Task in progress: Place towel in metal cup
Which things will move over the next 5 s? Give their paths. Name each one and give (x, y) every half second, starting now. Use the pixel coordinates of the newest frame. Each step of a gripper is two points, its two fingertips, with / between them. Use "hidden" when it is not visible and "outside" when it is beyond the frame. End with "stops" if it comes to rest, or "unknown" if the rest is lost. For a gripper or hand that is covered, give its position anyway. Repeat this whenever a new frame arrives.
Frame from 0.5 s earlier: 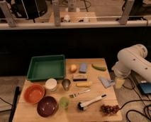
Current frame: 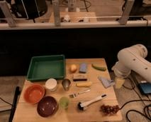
robot's right gripper: (117, 89)/(113, 72) (117, 89)/(113, 72) (117, 89)/(113, 72) (117, 89)/(113, 72) (116, 89)/(112, 72) (113, 89)/(108, 72) (109, 89)/(104, 72) (108, 88)/(103, 72) (106, 88)/(101, 72) (104, 87)/(100, 72) (103, 86)/(98, 71)

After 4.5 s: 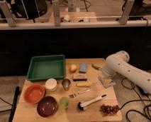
robot's right gripper: (104, 87)/(100, 72) (103, 86)/(98, 71) (103, 85)/(98, 71) (102, 86)/(99, 71) (103, 87)/(99, 73) (103, 87)/(100, 73) (104, 88)/(101, 75) (103, 87)/(101, 77) (102, 84)/(102, 80) (103, 81)/(102, 80) (102, 81)/(101, 79)

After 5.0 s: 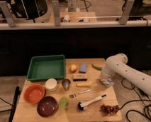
grey-blue towel: (107, 82) (105, 83) (103, 83) (101, 83) (99, 84) (97, 84) (95, 85) (93, 85) (91, 86) (89, 86) (88, 86)
robot's right gripper: (102, 81)/(101, 79) (100, 82)/(99, 79) (99, 82)/(97, 79) (97, 84)/(95, 78) (96, 85)/(93, 79) (94, 85)/(91, 80) (92, 85)/(90, 81) (90, 85)/(88, 83) (87, 85)/(85, 83) (84, 85)/(83, 83) (82, 84)/(81, 83)

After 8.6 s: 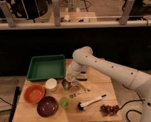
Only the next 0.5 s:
grey-blue towel: (74, 82) (69, 78)
robot's right gripper: (69, 82)/(67, 81) (67, 80)/(65, 79)

